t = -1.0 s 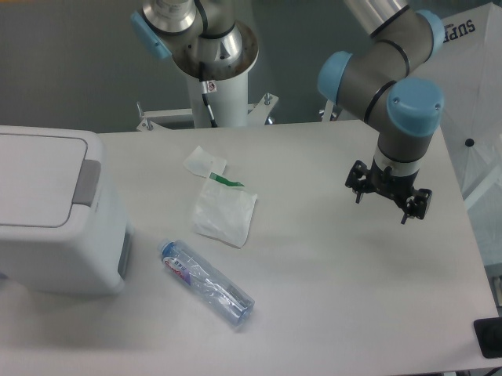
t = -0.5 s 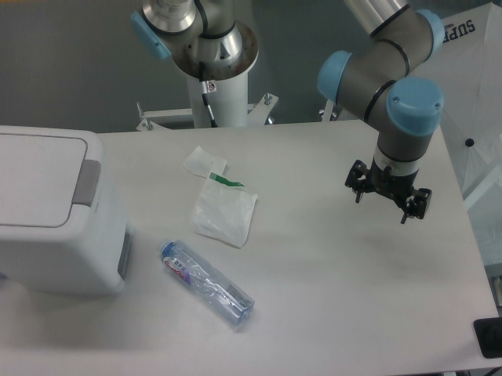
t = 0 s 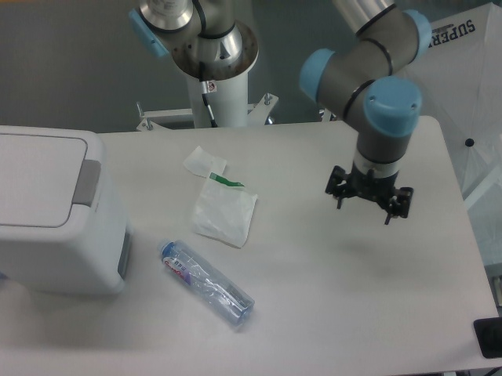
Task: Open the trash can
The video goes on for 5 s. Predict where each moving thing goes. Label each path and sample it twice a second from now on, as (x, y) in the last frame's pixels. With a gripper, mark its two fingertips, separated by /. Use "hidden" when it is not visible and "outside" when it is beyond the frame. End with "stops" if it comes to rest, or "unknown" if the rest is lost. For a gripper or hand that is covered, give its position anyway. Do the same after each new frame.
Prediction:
gripper: (389, 216)/(344, 203) (341, 226)/(293, 219) (264, 226)/(211, 218) (188, 209)/(131, 195) (157, 210)/(102, 192) (158, 210)/(104, 192) (149, 207)/(94, 189) (148, 210)/(94, 192) (148, 210)/(94, 192) (178, 220)/(123, 205) (287, 222)/(232, 217)

